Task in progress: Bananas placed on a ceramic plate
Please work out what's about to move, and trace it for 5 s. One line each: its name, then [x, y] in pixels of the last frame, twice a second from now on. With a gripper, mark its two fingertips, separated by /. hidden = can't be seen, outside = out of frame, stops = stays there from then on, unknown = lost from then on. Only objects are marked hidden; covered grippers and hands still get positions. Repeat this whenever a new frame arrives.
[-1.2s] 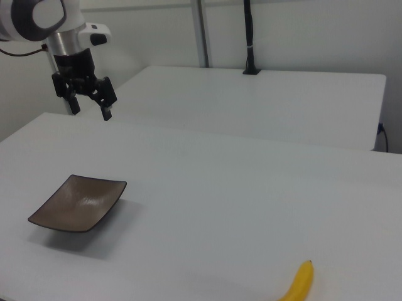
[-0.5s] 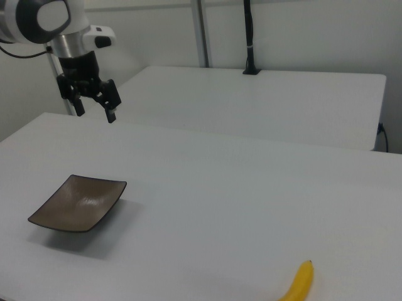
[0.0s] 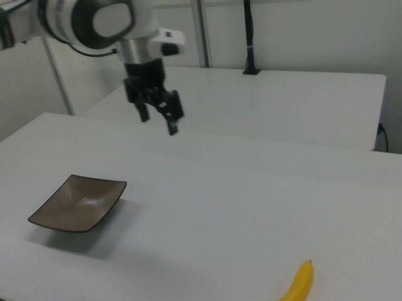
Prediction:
yellow banana: [293, 296] [293, 296] [293, 296] [293, 296] [293, 296] [293, 296] [291, 297] [287, 298] [276, 291] [233, 252] [170, 190]
gripper: [172, 133]/[147, 121] [230, 180]/[202, 163] [272, 214]/[239, 196] [307, 256]/[274, 233] [322, 286]/[287, 262] outside/[288, 278] outside/[289, 283] outside/[296, 291] [303, 299]/[291, 291] [266, 250]/[254, 243] [199, 179]/[187, 174]

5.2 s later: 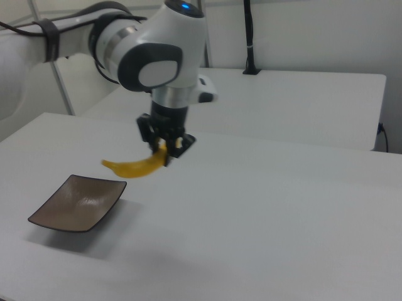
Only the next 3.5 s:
yellow banana: [145, 166] [124, 175] [103, 184] [82, 192] [77, 201] [80, 209] stops
gripper: [169, 165]/[158, 160] [127, 169]/[117, 163] [112, 183]/[103, 177] [101, 194]/[93, 188] [94, 203]/[86, 197] [101, 203]/[79, 188] [104, 160]/[83, 148] [95, 122]/[71, 113]

